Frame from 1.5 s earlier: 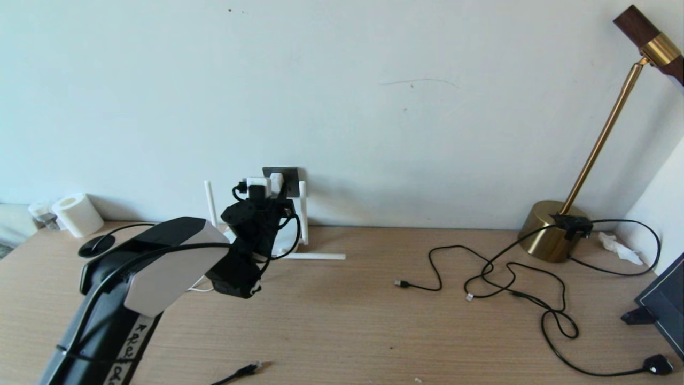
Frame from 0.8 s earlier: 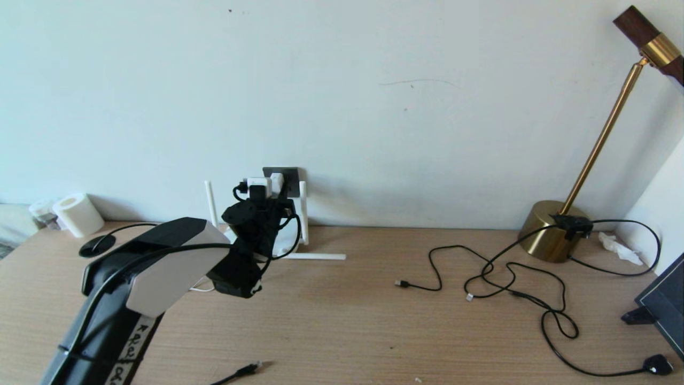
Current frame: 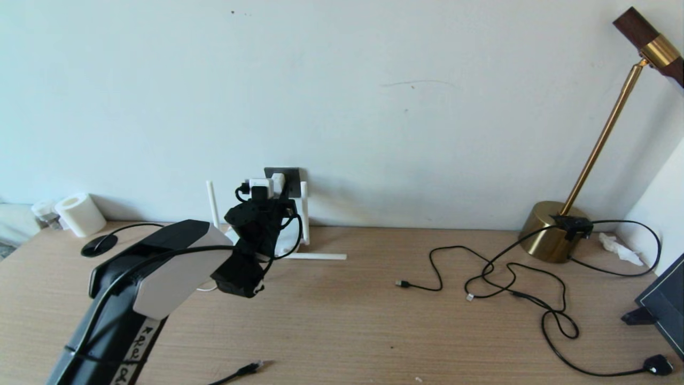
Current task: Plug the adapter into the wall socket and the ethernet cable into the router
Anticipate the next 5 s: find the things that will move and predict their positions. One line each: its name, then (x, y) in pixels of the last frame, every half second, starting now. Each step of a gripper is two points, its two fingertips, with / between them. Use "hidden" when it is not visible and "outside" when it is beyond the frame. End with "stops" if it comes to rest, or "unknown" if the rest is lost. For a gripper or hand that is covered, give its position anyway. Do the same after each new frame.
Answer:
robot's left gripper: (272, 188)/(283, 188) (271, 186)/(285, 187) (264, 185)/(291, 186) (252, 187)/(285, 188) (245, 180)/(283, 181) (253, 172)/(296, 174) (228, 151)/(281, 156) (204, 209)/(254, 248) (177, 368)/outside (195, 354)/outside (231, 328)/outside

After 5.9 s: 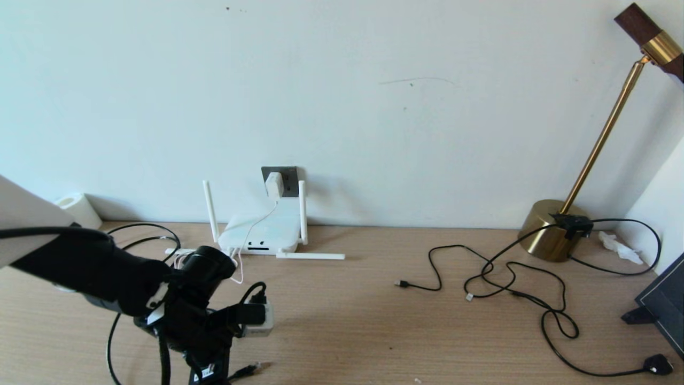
black ethernet cable: (144, 325) (144, 325) (153, 319) (165, 298) (172, 277) (175, 272) (175, 276) (177, 278) (183, 263) (195, 247) (226, 244)
robot's left gripper: (234, 336)/outside (235, 340)/outside (233, 366)/(232, 372) (244, 332)/(244, 333) (254, 276)/(254, 278) (250, 276)/(250, 278) (248, 287)/(248, 289) (256, 283)/(256, 285) (273, 256)/(274, 259) (307, 207)/(307, 209) (368, 195)/(368, 197)
robot's right gripper: outside outside outside outside outside outside outside outside (610, 318)/(610, 318) (494, 252)/(496, 253) (461, 227)/(469, 235)

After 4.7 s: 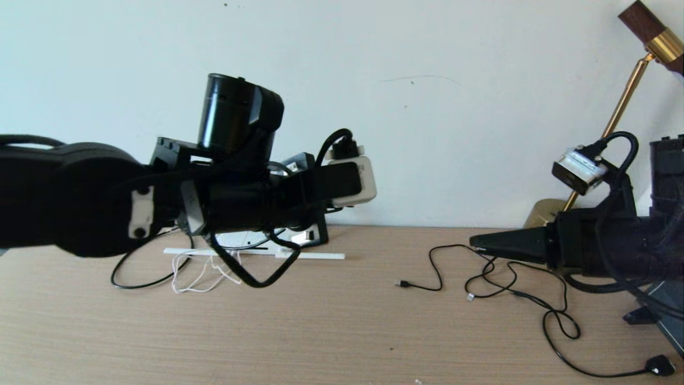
black ethernet cable: (205, 243) (243, 246) (254, 249) (261, 250) (266, 250) (269, 251) (270, 253) (270, 256) (271, 260) stops
robot's left gripper: (335, 197)/(335, 199) (389, 199)/(389, 202) (408, 209)/(408, 212) (421, 210)/(422, 212) (432, 214)/(432, 216) (434, 215)/(434, 218) (434, 218)/(435, 221) (436, 198)/(441, 235) (418, 183)/(427, 245) (418, 167)/(434, 244) (445, 165)/(456, 258)
robot's right gripper: (476, 237)/(481, 244) (450, 220)/(459, 229) (443, 209)/(454, 223) (443, 210)/(453, 224) (441, 208)/(451, 220) (444, 216)/(448, 221) (446, 221)/(447, 222) (447, 225)/(448, 226) (457, 205)/(457, 209) (457, 196)/(456, 203) (457, 207)/(456, 215)

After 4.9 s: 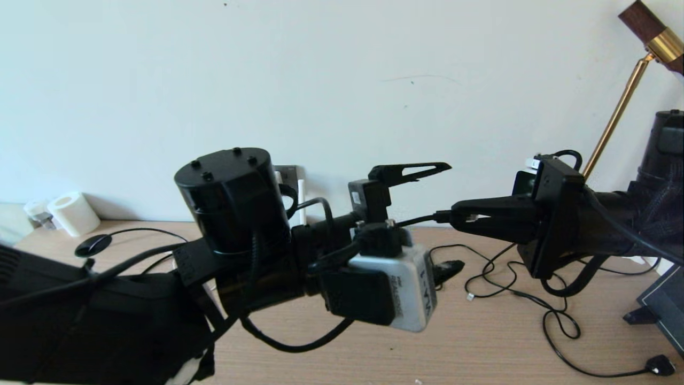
robot's left gripper: (443, 165)/(455, 256) (435, 159)/(445, 251) (421, 156)/(432, 246) (430, 161)/(439, 251) (437, 163)/(445, 251) (453, 204)/(455, 239) (461, 226)/(461, 229) (455, 215)/(456, 230) (445, 187)/(450, 250) (441, 178)/(448, 258) (444, 214)/(445, 228)
robot's right gripper: (457, 207)/(456, 214) (458, 212)/(457, 220) (465, 215)/(464, 223) (464, 212)/(463, 220) (463, 216)/(462, 224) (461, 217)/(460, 224) (460, 219)/(459, 226) (462, 219)/(461, 226) (467, 220)/(465, 228) stops

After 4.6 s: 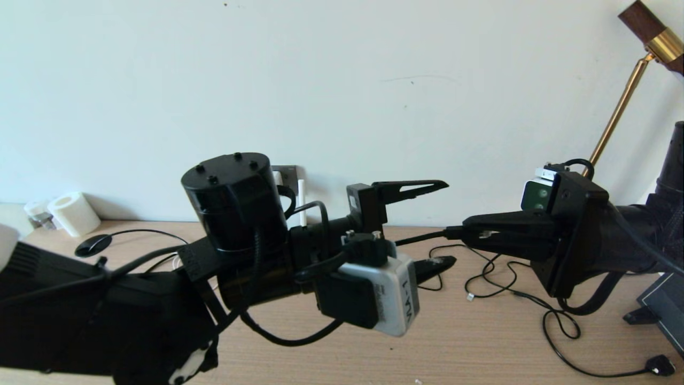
black ethernet cable: (277, 267) (277, 267) (277, 267) (277, 267) (277, 268) (277, 268) (277, 269) (277, 269) (275, 272) (245, 281) (211, 290)
robot's left gripper: (442, 183)/(448, 252) (445, 219)/(445, 225) (451, 223)/(451, 229) (449, 204)/(452, 248) (447, 187)/(452, 262) (446, 183)/(452, 269) (447, 207)/(450, 249) (455, 230)/(456, 234) (454, 233)/(455, 237) (394, 251)/(395, 254) (320, 231)/(322, 231)
robot's right gripper: (468, 222)/(467, 230) (468, 222)/(467, 230) (468, 223)/(466, 230) (467, 223)/(466, 231) (467, 223)/(466, 231) (467, 224)/(466, 232) (467, 226)/(466, 233) (463, 228)/(462, 236) (465, 206)/(459, 253) (498, 177)/(495, 225) (570, 245)/(590, 248)

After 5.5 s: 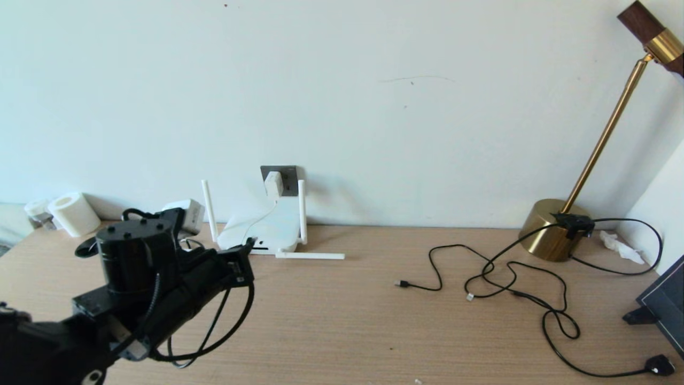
black ethernet cable: (180, 298) (174, 309) (172, 315) (173, 315) (174, 318) (174, 318) (175, 314) (175, 311) (176, 307) (178, 300) (180, 293)
robot's left gripper: (239, 244)/(241, 244) (223, 269)/(225, 269) (222, 288)/(224, 288) (230, 291)/(232, 290) (234, 300)/(236, 300) (235, 301)/(237, 301) (234, 304)/(236, 303) (229, 300)/(231, 300) (234, 292)/(236, 291) (232, 273)/(234, 273) (242, 265)/(244, 265)

